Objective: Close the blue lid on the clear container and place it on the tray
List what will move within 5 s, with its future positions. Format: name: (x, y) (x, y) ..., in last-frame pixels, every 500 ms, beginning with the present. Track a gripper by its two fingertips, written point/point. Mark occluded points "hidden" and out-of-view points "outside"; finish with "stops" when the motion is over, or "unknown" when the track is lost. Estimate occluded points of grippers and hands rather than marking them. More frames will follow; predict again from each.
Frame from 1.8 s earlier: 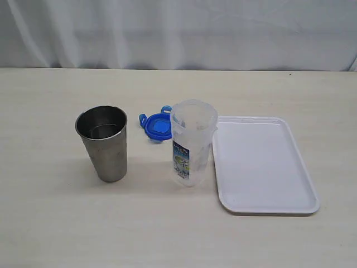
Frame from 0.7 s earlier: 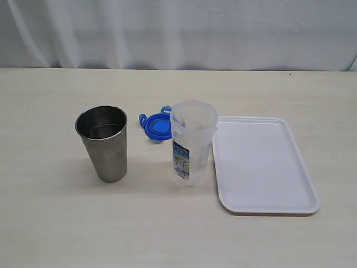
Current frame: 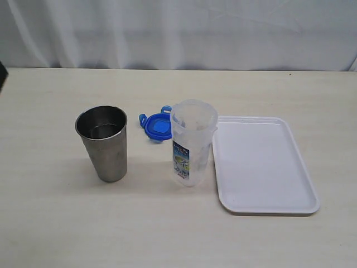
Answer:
robot's left gripper: outside/(2, 68) (28, 99)/(75, 122) (53, 119)/(94, 145) (75, 135)/(109, 162) (89, 125)/(119, 154) (94, 120)/(123, 148) (102, 116)/(131, 145) (100, 115)/(130, 143) (100, 115)/(130, 143) (100, 115)/(130, 143) (106, 120)/(128, 143)

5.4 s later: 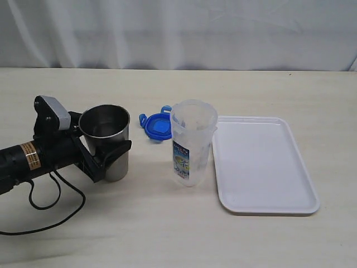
stainless steel cup: (106, 142) (123, 109) (139, 80) (164, 71) (175, 72) (175, 71) (175, 70) stops
robot's left gripper: (108, 121)/(130, 144) (123, 87)/(147, 110) (130, 56)/(156, 73) (163, 45)/(188, 66) (182, 48)/(202, 79) (179, 50)/(197, 84) (180, 48)/(196, 86) (181, 47)/(194, 87) (182, 46)/(193, 88) stops

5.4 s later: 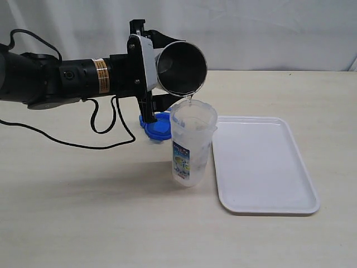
stainless steel cup: (176, 68) (177, 69) (177, 69) (177, 70) (175, 66) (154, 58) (98, 49) (50, 49) (35, 58) (20, 68) (44, 68)
robot's left gripper: (185, 44)/(189, 89) (186, 44)/(188, 89) (186, 44)/(188, 89) (187, 43)/(187, 88) (184, 43)/(191, 88) (150, 35)/(176, 61) (88, 33)/(119, 42) (11, 27)/(45, 30) outside/(31, 52) (6, 57)/(37, 58) (34, 53)/(62, 57)

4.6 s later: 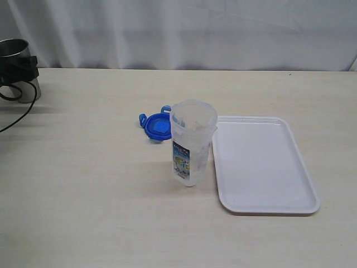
stainless steel cup: (17, 70) (44, 68) (48, 70) stops
robot's left gripper: (7, 57)/(38, 59) (38, 54)/(66, 58) (43, 57)/(70, 64) (44, 57)/(71, 63) (39, 58)/(73, 65) (42, 62)/(76, 72) (37, 76)/(71, 84) (23, 79)/(59, 87) (5, 85)/(46, 93) outside/(21, 45) outside

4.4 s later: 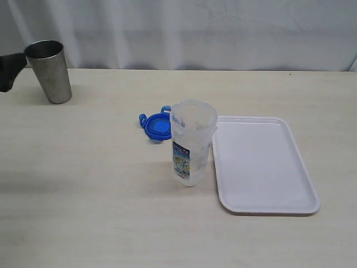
robot's left gripper: outside/(26, 60) outside outside outside outside/(7, 119) (21, 109)/(69, 99) (22, 106)/(70, 97) (15, 97)/(64, 93) (12, 95)/(62, 93) (22, 95)/(52, 94) (57, 103)/(75, 98)

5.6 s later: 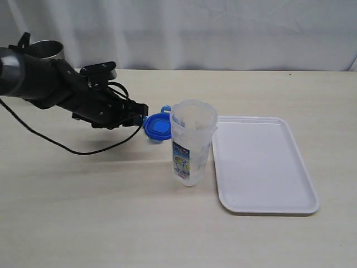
blue clip lid: (160, 126) (160, 126) (159, 125) (155, 123) (136, 129) (105, 153) (108, 160) (107, 161) (100, 162) stops
robot's left gripper: (124, 123)/(144, 122) (136, 122)/(156, 121) (143, 120)/(152, 120) (146, 121)/(150, 121) (118, 127)/(121, 127) (87, 154)/(91, 153) (84, 159)/(98, 158) (82, 159)/(96, 159) (74, 159)/(88, 159) (80, 142)/(94, 143) (81, 141)/(88, 143)

